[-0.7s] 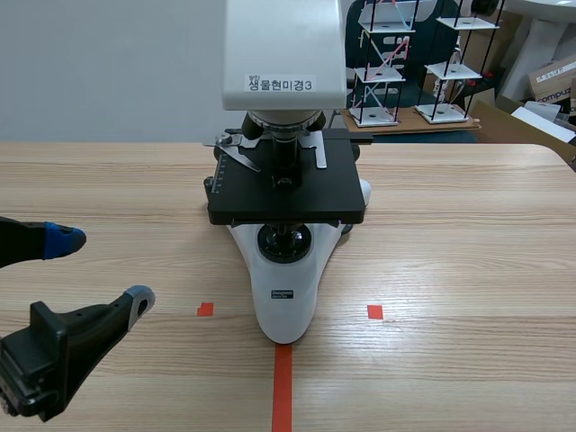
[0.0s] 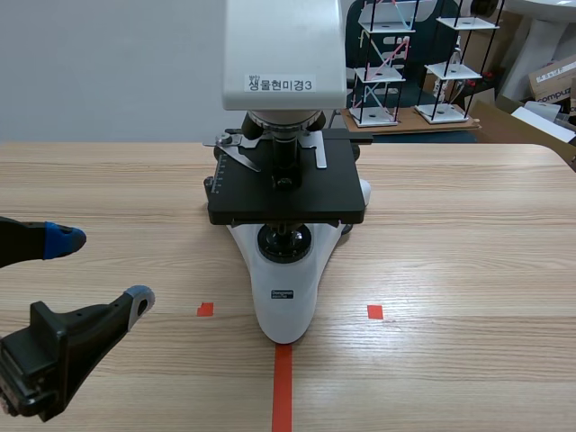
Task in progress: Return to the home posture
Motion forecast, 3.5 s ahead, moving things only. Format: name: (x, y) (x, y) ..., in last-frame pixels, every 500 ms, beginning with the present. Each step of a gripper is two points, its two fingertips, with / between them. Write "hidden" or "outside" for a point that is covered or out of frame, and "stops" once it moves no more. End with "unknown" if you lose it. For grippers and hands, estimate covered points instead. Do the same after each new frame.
right gripper: outside outside (464, 159)/(392, 225) (472, 242)/(400, 326) (473, 260)/(401, 348) stops

